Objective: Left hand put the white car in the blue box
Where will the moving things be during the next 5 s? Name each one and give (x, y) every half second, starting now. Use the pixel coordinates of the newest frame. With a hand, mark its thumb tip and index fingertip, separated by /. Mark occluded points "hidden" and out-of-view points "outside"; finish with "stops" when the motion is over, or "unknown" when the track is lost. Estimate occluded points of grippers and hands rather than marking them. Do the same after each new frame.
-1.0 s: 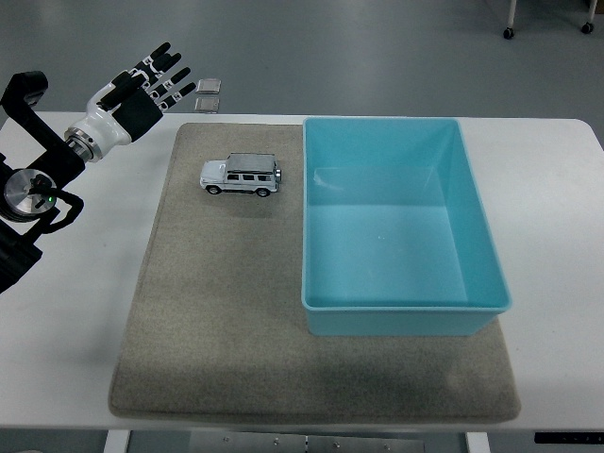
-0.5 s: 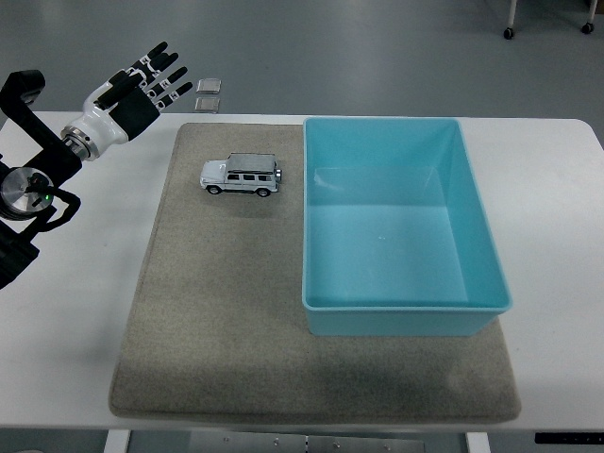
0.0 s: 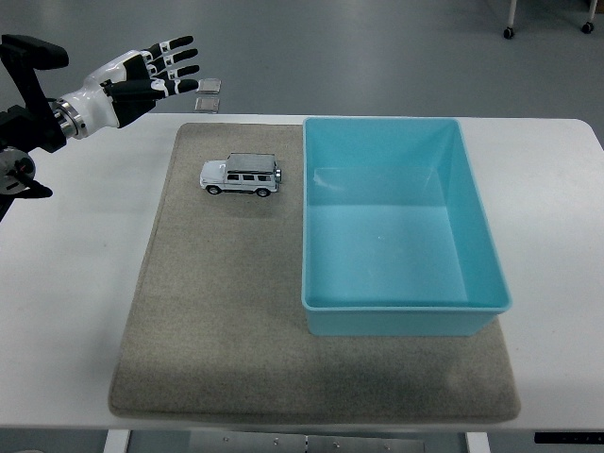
white toy car: (241, 175) (241, 175) (241, 175) (241, 175) (241, 175) (240, 174) (223, 137) (271, 97) (355, 134) (380, 190) (378, 207)
black and white robot hand: (196, 85)/(192, 39) (203, 166)/(221, 99) (227, 185)/(255, 121) (241, 193)/(272, 132) (244, 200)/(273, 152) (242, 192)/(265, 156) (226, 155)/(245, 118) (274, 119)/(299, 75) (354, 157)/(387, 115) (377, 208)/(414, 167) (371, 193)/(418, 130)

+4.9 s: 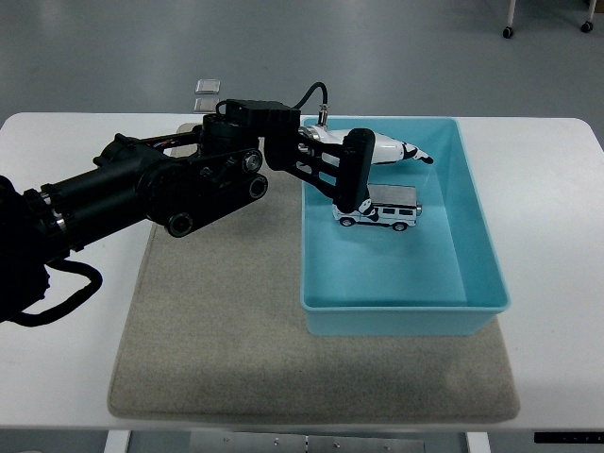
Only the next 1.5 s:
black and white robot hand: (377, 218)/(432, 161) (354, 120)/(376, 38) (279, 89)/(277, 50) (183, 78)/(212, 52)

